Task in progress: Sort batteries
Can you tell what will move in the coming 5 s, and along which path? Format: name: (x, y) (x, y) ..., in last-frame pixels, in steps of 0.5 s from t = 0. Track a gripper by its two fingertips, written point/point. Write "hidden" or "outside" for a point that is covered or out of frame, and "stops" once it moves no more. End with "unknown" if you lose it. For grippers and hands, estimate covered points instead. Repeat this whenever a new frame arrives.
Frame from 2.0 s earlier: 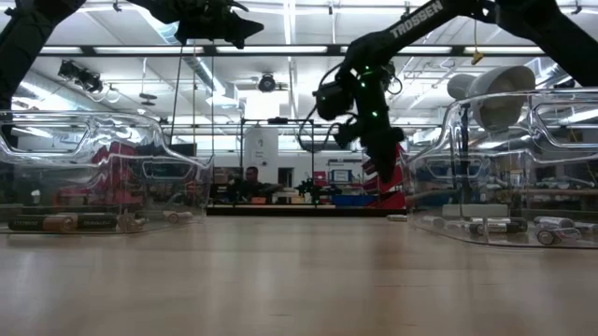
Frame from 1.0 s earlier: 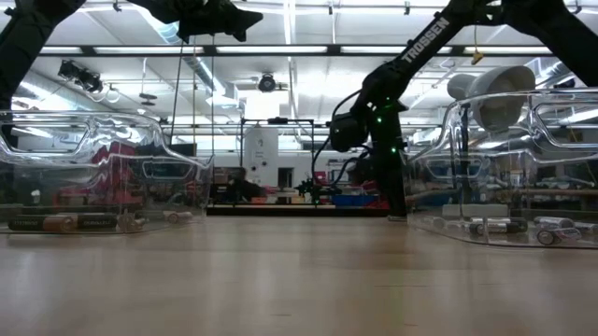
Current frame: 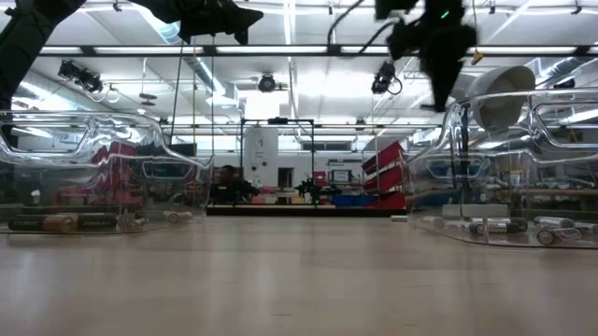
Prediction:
silver and black battery: (433, 108) (455, 148) (477, 188) (500, 228) stops
silver and black battery: (401, 218) (401, 218) (401, 218) (401, 218) (401, 218) (401, 218) (401, 218) (401, 218) (400, 200) (400, 169) (399, 139)
robot's left gripper: (261, 14)/(261, 14) (265, 12)/(265, 12) (268, 10)/(268, 10) (262, 10)/(262, 10) (255, 14)/(255, 14) (255, 14)/(255, 14) (255, 14)/(255, 14) (254, 13)/(254, 13) (254, 14)/(254, 14) (258, 12)/(258, 12) outside
robot's right gripper: (437, 102)/(437, 102) (491, 133)/(491, 133) (447, 98)/(450, 98) (378, 131)/(384, 130) (391, 188)/(396, 186) (392, 201)/(397, 199) (399, 218)/(404, 215) (397, 219)/(398, 218) (385, 198)/(385, 198) (372, 153)/(372, 153) (379, 125)/(379, 125)

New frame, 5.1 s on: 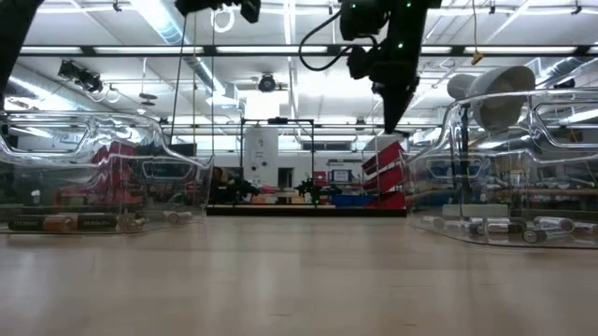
silver and black battery: (399, 133) (448, 114) (464, 180) (462, 227) stops
robot's left gripper: outside outside outside outside (299, 23)/(299, 23) outside outside outside outside stops
robot's right gripper: (387, 124)/(388, 124) (434, 95)/(434, 95) (500, 117)/(498, 117) (484, 102)/(481, 100) (450, 62)/(447, 60) outside outside outside (416, 49)/(416, 50) (464, 148)/(464, 148) (465, 158)/(465, 158)

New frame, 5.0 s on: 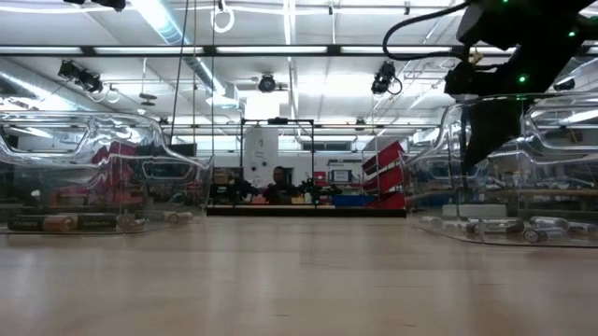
silver and black battery: (497, 228) (479, 227) stops
robot's left gripper: outside outside (153, 25)/(153, 25) (124, 6)/(124, 6) (135, 81)/(135, 81) stops
robot's right gripper: (465, 158)/(465, 158) (456, 158)/(456, 158) (428, 94)/(428, 94) outside (486, 57)/(486, 57) (485, 52)/(485, 52) stops

